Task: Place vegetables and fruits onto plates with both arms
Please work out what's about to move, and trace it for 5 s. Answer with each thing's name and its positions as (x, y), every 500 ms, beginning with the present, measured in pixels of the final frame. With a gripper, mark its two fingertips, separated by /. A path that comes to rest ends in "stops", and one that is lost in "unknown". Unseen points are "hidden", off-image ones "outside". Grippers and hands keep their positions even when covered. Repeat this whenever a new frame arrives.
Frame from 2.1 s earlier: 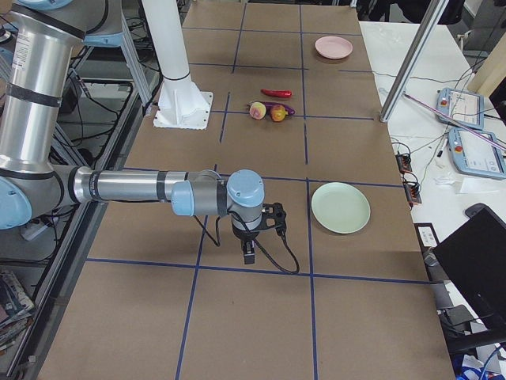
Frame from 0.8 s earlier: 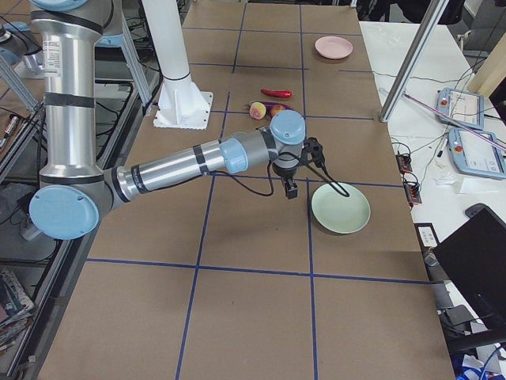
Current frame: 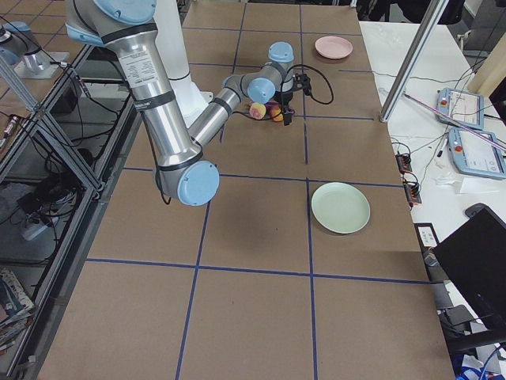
yellow-pink peach: (258, 111) (258, 111) (258, 111) (258, 111) (259, 111) (284, 128) (309, 145) (334, 162) (332, 176) (328, 191) (325, 205)
robot's right gripper: (282, 109)/(287, 125) (273, 94)/(275, 107) (263, 98)/(266, 110) (257, 104)/(261, 115) (257, 104)/(260, 112) (265, 92)/(269, 101) (298, 112)/(307, 121) (329, 155)/(341, 165) (332, 193)/(340, 207) (327, 198)/(333, 213) (326, 193)/(335, 211)

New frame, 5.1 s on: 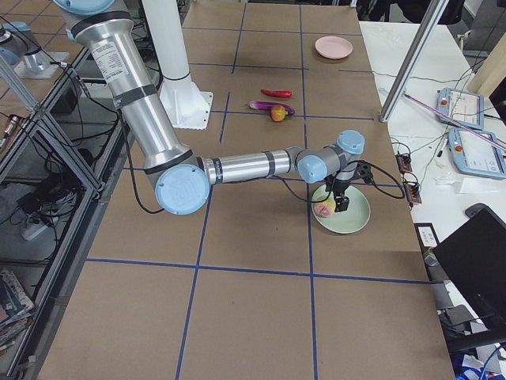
purple eggplant: (272, 108) (272, 108) (272, 108) (272, 108) (272, 108) (272, 108) (273, 107) (288, 91) (316, 60) (332, 44) (336, 42)
robot's left gripper: outside/(282, 1) (294, 4)/(288, 10) (294, 32)/(289, 38) (275, 66)/(272, 74) (266, 88)/(262, 97) (265, 97)/(261, 107) (263, 104)/(260, 110) (275, 92)/(275, 95) (307, 57)/(309, 60) (324, 44)/(325, 48) (326, 42)/(327, 45)
robot's right gripper: (328, 193)/(336, 211) (324, 202)/(331, 224) (295, 231)/(297, 257) (285, 234)/(286, 259) (273, 231)/(277, 257) (271, 233)/(274, 259) (270, 233)/(274, 260) (270, 233)/(274, 259) (271, 232)/(274, 259) stops

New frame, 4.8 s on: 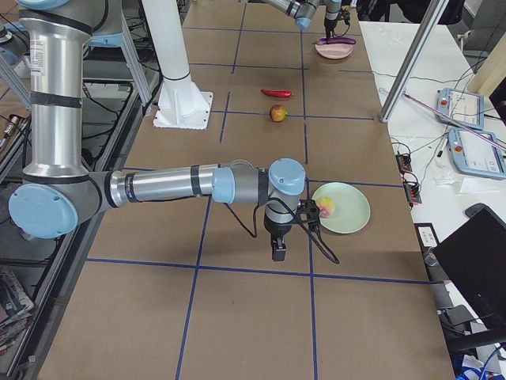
red-yellow pomegranate: (278, 113) (278, 113) (278, 113) (278, 113) (278, 113) (278, 113) (278, 113) (278, 113) (293, 116) (308, 120) (322, 134)
robot's left gripper: (326, 43)/(326, 46) (327, 37)/(327, 44) (326, 21)/(325, 29) (317, 13)/(315, 21) (305, 4)/(301, 12) stops
robot's right gripper: (272, 231)/(276, 257) (277, 225)/(283, 250) (290, 195)/(299, 216) (295, 154)/(301, 173) (284, 122)/(287, 139) (275, 101)/(277, 114) (279, 98)/(280, 108) (278, 107)/(279, 116) (277, 112)/(279, 120) (295, 111)/(296, 119) (328, 131)/(335, 141)

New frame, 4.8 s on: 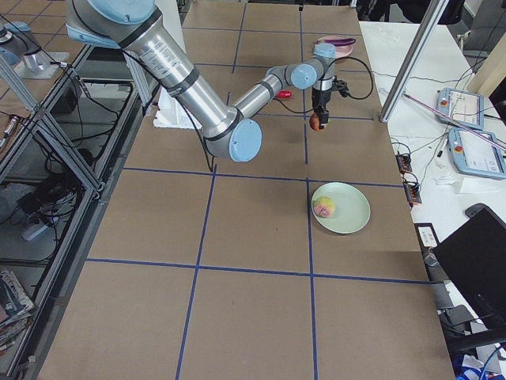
red-yellow pomegranate: (318, 122) (329, 153) (341, 184) (344, 193) stops
red chili pepper: (277, 93) (277, 93) (277, 93) (277, 93) (277, 93) (277, 93) (277, 93) (277, 93) (278, 93) (284, 89) (300, 75)
robot's left gripper: (302, 5)/(299, 12) (302, 5)/(299, 12) (302, 5)/(299, 13) (302, 5)/(299, 13) (300, 14)/(296, 21) (294, 39)/(290, 47) (285, 61)/(282, 69) (279, 83)/(277, 92) (281, 92)/(280, 100) (288, 89)/(288, 92) (315, 61)/(316, 64)
robot's right gripper: (317, 121)/(322, 130) (340, 155)/(349, 168) (340, 182)/(348, 196) (342, 187)/(352, 203) (352, 180)/(362, 199) (330, 210)/(340, 233) (285, 241)/(288, 267) (272, 242)/(275, 269) (272, 242)/(274, 270) (272, 244)/(274, 271) (268, 246)/(270, 273)

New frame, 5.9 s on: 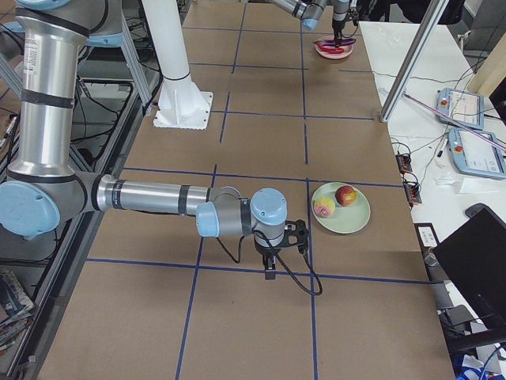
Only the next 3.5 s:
robot's left gripper: (334, 43)/(335, 49) (327, 28)/(326, 37) (312, 15)/(310, 22) (300, 6)/(296, 12) outside outside stops
robot's right gripper: (268, 246)/(270, 273) (268, 246)/(270, 273) (267, 246)/(269, 274) (267, 247)/(269, 274) (264, 248)/(265, 275) (258, 248)/(257, 276) (256, 245)/(255, 273) (256, 242)/(256, 269)

